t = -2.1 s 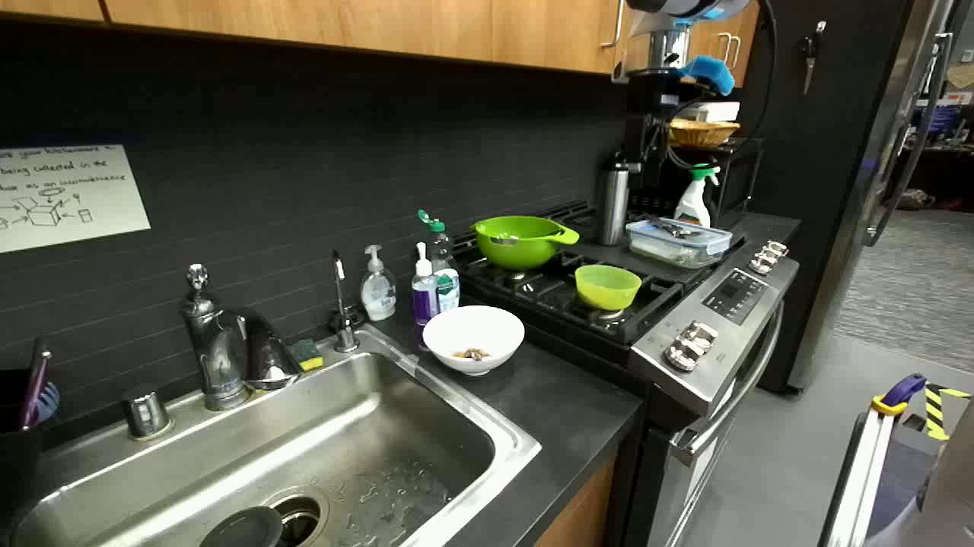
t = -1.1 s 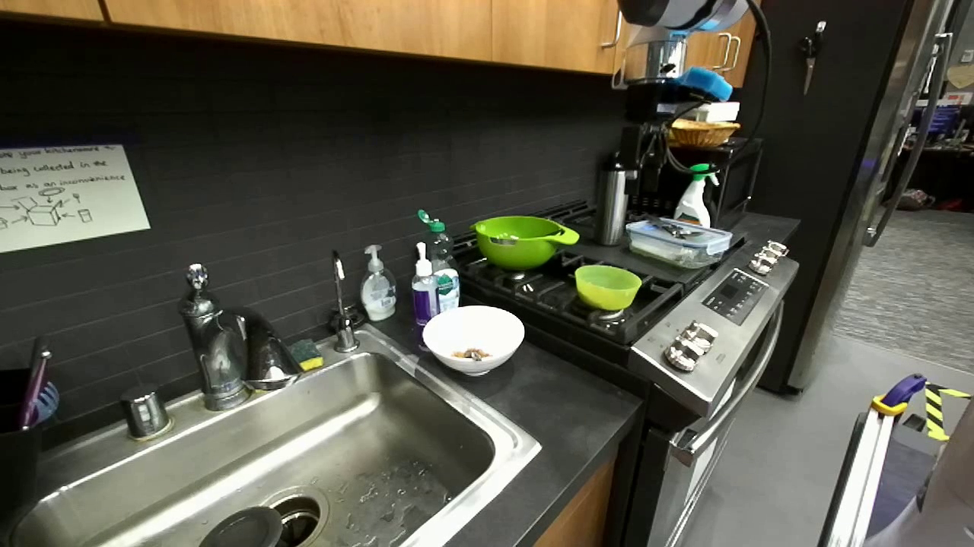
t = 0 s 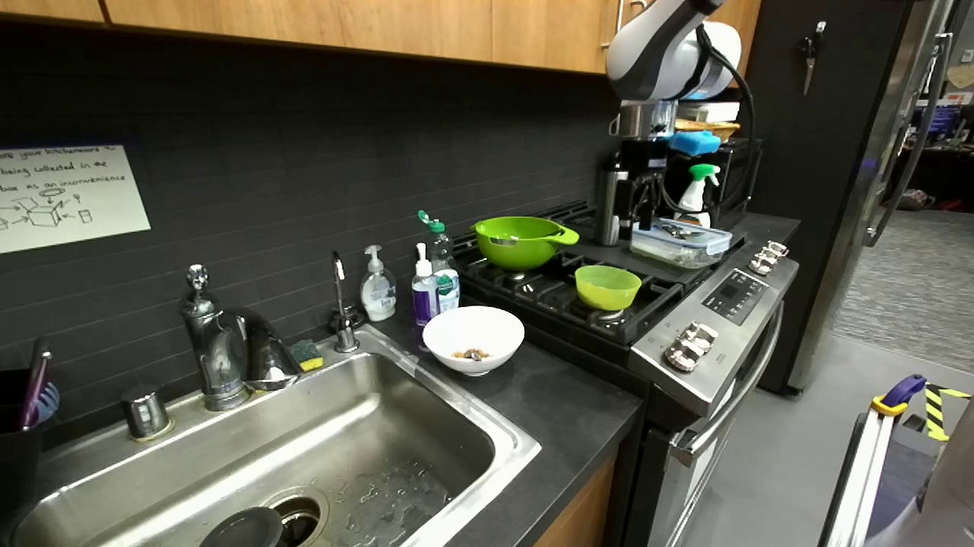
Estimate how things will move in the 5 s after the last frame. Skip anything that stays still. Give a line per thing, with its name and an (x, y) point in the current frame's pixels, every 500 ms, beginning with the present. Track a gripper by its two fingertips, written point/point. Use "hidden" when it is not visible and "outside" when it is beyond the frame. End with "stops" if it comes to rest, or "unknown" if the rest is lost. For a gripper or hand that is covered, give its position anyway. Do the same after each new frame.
gripper: (644, 231)/(626, 240) (644, 247)/(628, 258) (642, 249)/(625, 261) (652, 254)/(632, 265) (654, 254)/(633, 265) (655, 254)/(633, 265) (655, 254)/(633, 265) (655, 254)/(633, 265) (653, 256)/(632, 267) (642, 258)/(621, 270) (638, 265)/(615, 278)

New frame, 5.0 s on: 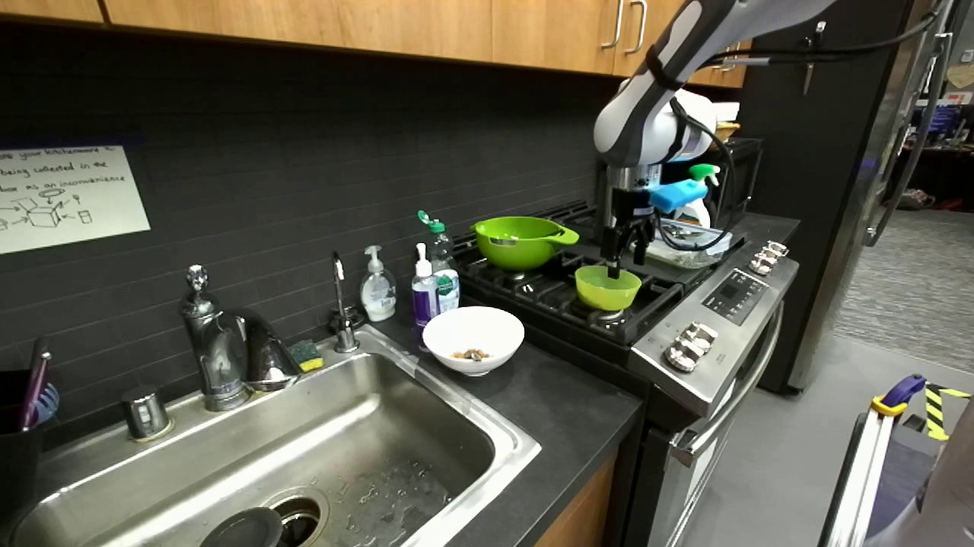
small translucent green bowl: (607, 287) (607, 287) (609, 287) (607, 287) (605, 286) (598, 284) (588, 281) (577, 276) (568, 274) (557, 276) (546, 279)
gripper: (638, 265)/(615, 278) (635, 272)/(613, 284) (624, 283)/(615, 288) (618, 284)/(615, 285) (617, 282)/(615, 283) (610, 278)/(609, 279) (603, 275)/(602, 275) (591, 269)/(590, 269) (582, 266)/(581, 267) (572, 270)/(571, 271) (558, 271)/(557, 272)

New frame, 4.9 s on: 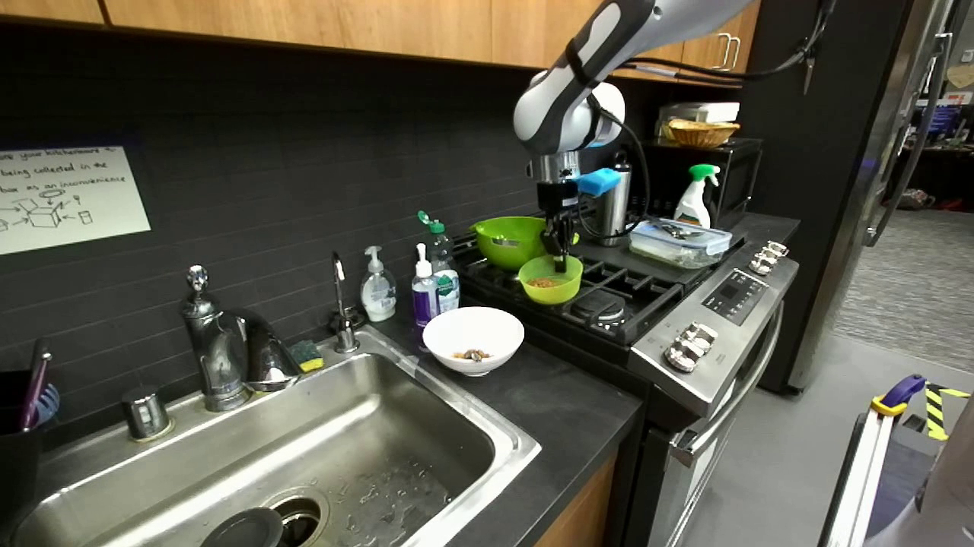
small translucent green bowl: (549, 278) (538, 282) (527, 285) (516, 287) (505, 289) (494, 290) (486, 288) (476, 286) (465, 285) (459, 281) (461, 277)
gripper: (564, 271)/(563, 271) (545, 274)/(544, 274) (536, 276)/(535, 277) (526, 279)/(526, 280) (514, 282)/(514, 283) (498, 279)/(498, 280) (488, 275)/(488, 276) (477, 269)/(477, 270) (464, 268)/(464, 269) (457, 265)/(458, 267) (460, 260)/(460, 261)

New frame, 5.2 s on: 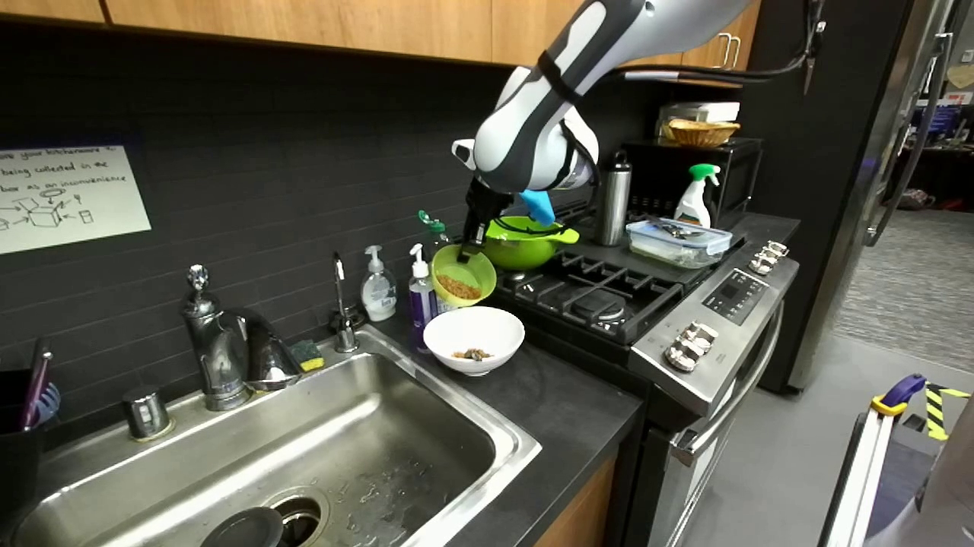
small translucent green bowl: (463, 275) (463, 274) (460, 266) (461, 262) (462, 259) (460, 256) (456, 257) (456, 263) (463, 244) (481, 232) (518, 237)
gripper: (462, 260)/(462, 261) (462, 258)/(462, 259) (458, 248)/(458, 250) (460, 243)/(460, 244) (462, 242)/(462, 244) (460, 239)/(460, 240) (456, 237)/(456, 239) (457, 248)/(456, 250) (457, 254)/(457, 255) (484, 215)/(484, 216) (516, 227)/(516, 228)

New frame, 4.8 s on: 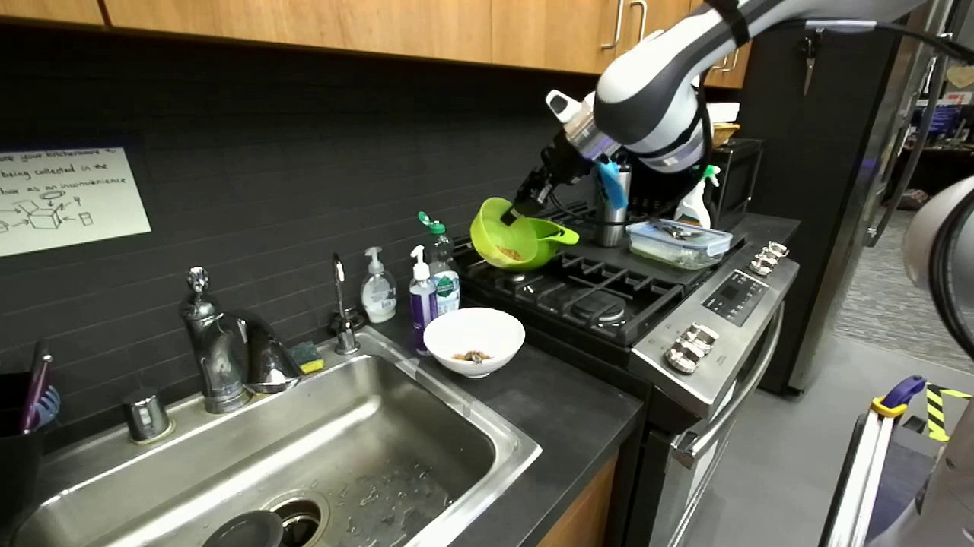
small translucent green bowl: (504, 234) (539, 243) (535, 261) (544, 274) (574, 281) (602, 284) (608, 281) (593, 279) (577, 283) (562, 285) (545, 284)
gripper: (504, 220)/(504, 221) (535, 234)/(535, 235) (528, 248)/(528, 249) (527, 260)/(528, 260) (560, 271)/(561, 271) (583, 275)/(584, 275) (590, 271)/(591, 272) (578, 265)/(579, 265) (562, 273)/(563, 274) (548, 274)/(549, 275) (531, 273)/(532, 274)

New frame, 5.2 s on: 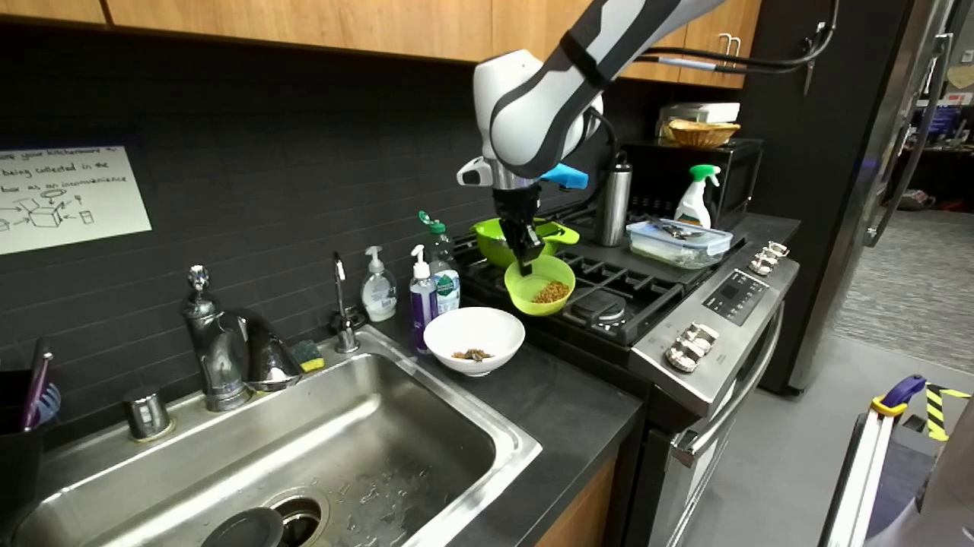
small translucent green bowl: (539, 284) (522, 287) (507, 283) (501, 276) (499, 273) (495, 273) (496, 272) (499, 270) (496, 266) (488, 262) (482, 260)
gripper: (525, 272)/(526, 273) (507, 273)/(508, 274) (489, 268)/(490, 269) (485, 258)/(486, 259) (483, 254)/(484, 255) (477, 252)/(478, 254) (478, 250)/(479, 252) (480, 245)/(481, 247) (477, 240)/(478, 242) (471, 236)/(472, 238) (461, 227)/(462, 229)

